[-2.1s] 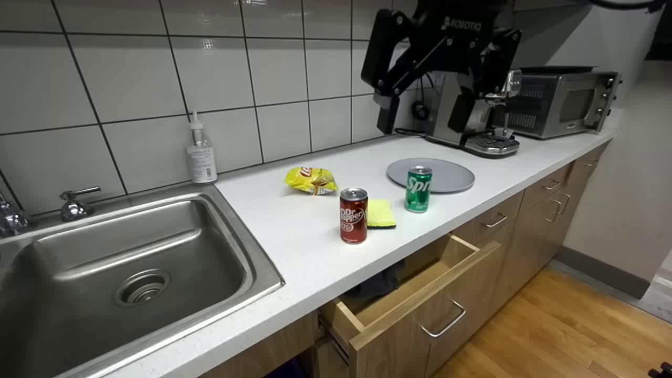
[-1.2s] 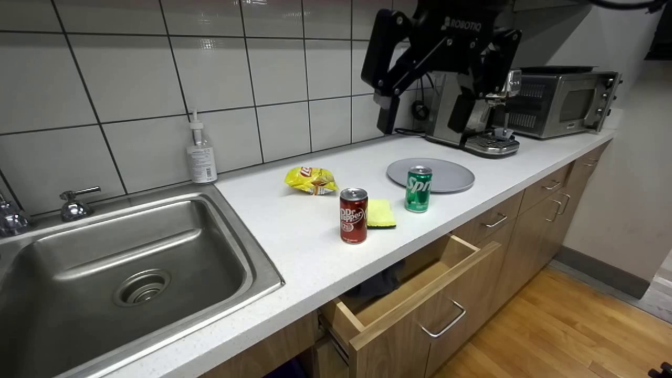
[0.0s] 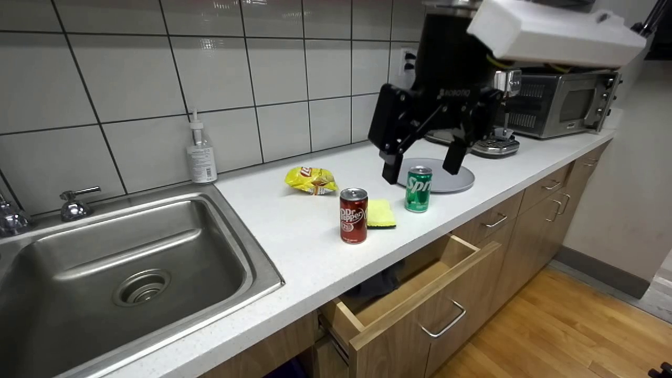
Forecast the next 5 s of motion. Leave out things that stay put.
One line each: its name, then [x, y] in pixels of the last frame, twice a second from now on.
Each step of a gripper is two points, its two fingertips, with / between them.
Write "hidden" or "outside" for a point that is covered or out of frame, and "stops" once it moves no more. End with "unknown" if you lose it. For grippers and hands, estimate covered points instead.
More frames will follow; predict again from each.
gripper: [445, 169]/[391, 179] [456, 201]/[410, 218] [472, 222]/[431, 242] [477, 236]/[438, 256] [476, 235]/[437, 255] [476, 235]/[437, 255] [470, 238]/[433, 258] [449, 253]/[415, 272] [429, 259]/[400, 278] [422, 264]/[394, 283] [423, 273]/[395, 293]

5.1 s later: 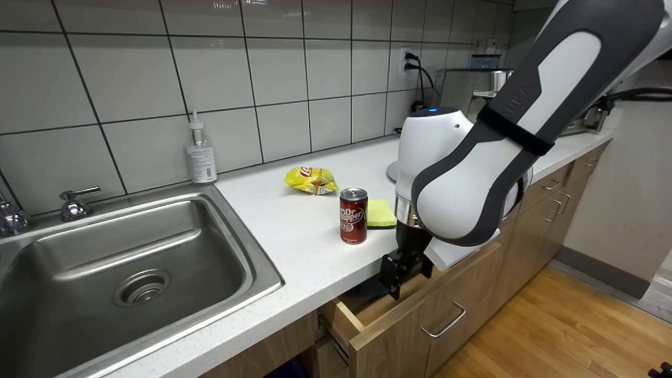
wooden drawer: [401, 293] [402, 294] [404, 295] [411, 300] [420, 307] [428, 313] [437, 319] stops
dark grey cloth: [369, 273] [369, 274] [372, 275] [377, 280] [385, 287] [392, 292] [399, 298] stops
gripper: [423, 275]/[395, 296] [424, 281]/[397, 303] [428, 285]/[401, 308] [435, 291]/[407, 314] [455, 308]/[425, 333] [475, 326]/[445, 354] [475, 311]/[440, 334] [473, 267]/[433, 283] [469, 256]/[429, 271] [465, 250]/[426, 265] [442, 220]/[405, 233]

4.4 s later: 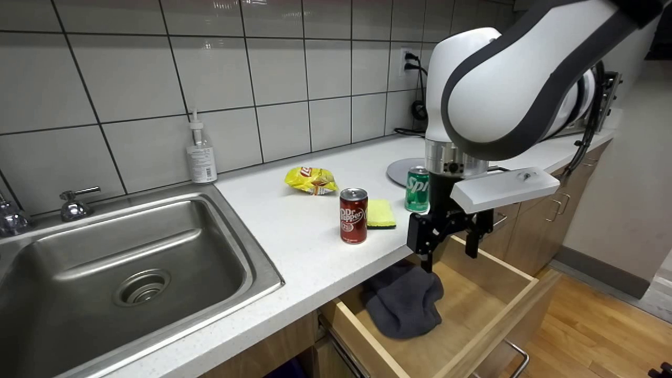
red Dr Pepper can: [354, 215] [354, 215] [354, 215] [354, 215] [354, 215] [354, 215] [354, 215] [354, 215] [354, 215] [356, 216] [371, 211]
gripper: [468, 255]/[428, 270] [446, 224]/[409, 238] [424, 205]/[388, 217] [403, 187]/[367, 198] [380, 180]/[344, 189] [369, 184]/[334, 194] [367, 195]/[332, 206] [370, 202]/[336, 213] [366, 206]/[342, 215] [367, 207]/[344, 215] [381, 201]/[358, 210]

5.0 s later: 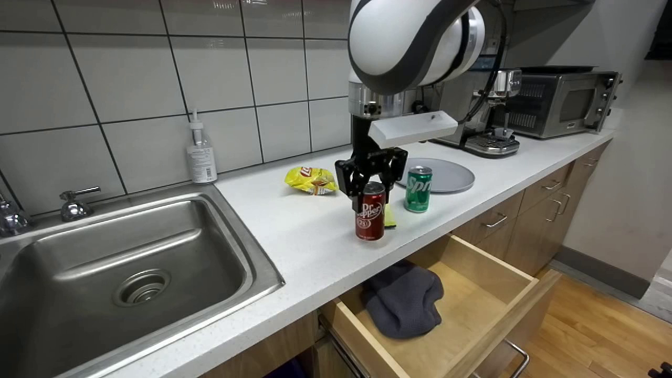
red Dr Pepper can: [371, 211] [398, 223] [425, 237] [444, 261] [451, 279] [447, 294] [441, 307] [438, 314] [442, 321] [445, 328] [444, 329]
gripper: [381, 201]/[358, 210] [409, 205]/[385, 216] [436, 226]/[413, 238] [454, 248]/[432, 262] [462, 266]/[440, 280] [456, 282]/[434, 295] [449, 296]/[428, 310] [446, 300]/[426, 316] [450, 306]/[430, 323] [454, 315]/[433, 332] [452, 314]/[432, 331]

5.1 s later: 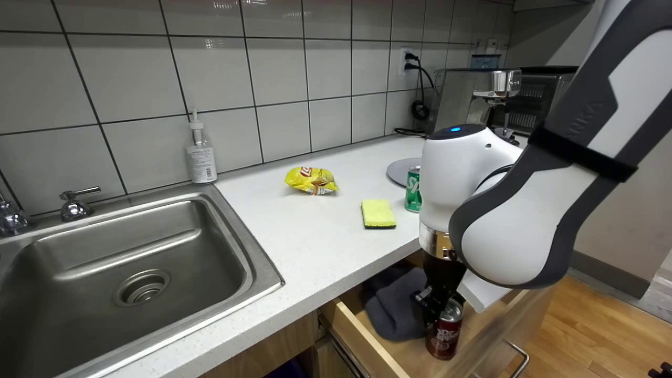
gripper: [454, 312]/[432, 331] [458, 300]/[429, 327] [458, 272]/[427, 296] [457, 237]/[422, 255] [451, 214]/[415, 227] [458, 197]/[418, 207] [457, 185]/[416, 189] [449, 181]/[410, 184] [437, 184]/[400, 185] [440, 177]/[404, 178] [440, 178]/[404, 179]

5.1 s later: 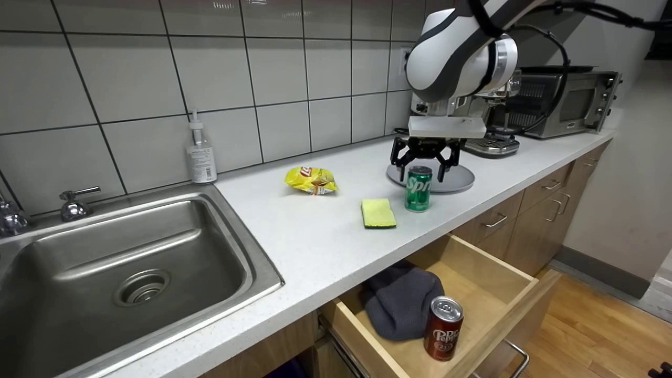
green Sprite can: [418, 189] [417, 189] [416, 189] [423, 192] [437, 199] [460, 216] [476, 239] [472, 257] [467, 275] [467, 290] [470, 297]
gripper: [439, 180]/[403, 180] [433, 182]/[403, 183] [428, 183]/[405, 184] [430, 184]/[407, 185] [448, 191]/[424, 192] [475, 208]/[448, 211] [488, 229]/[461, 233] [485, 246]/[459, 250] [480, 266]/[454, 270] [476, 280]/[451, 284] [481, 287]/[455, 290]

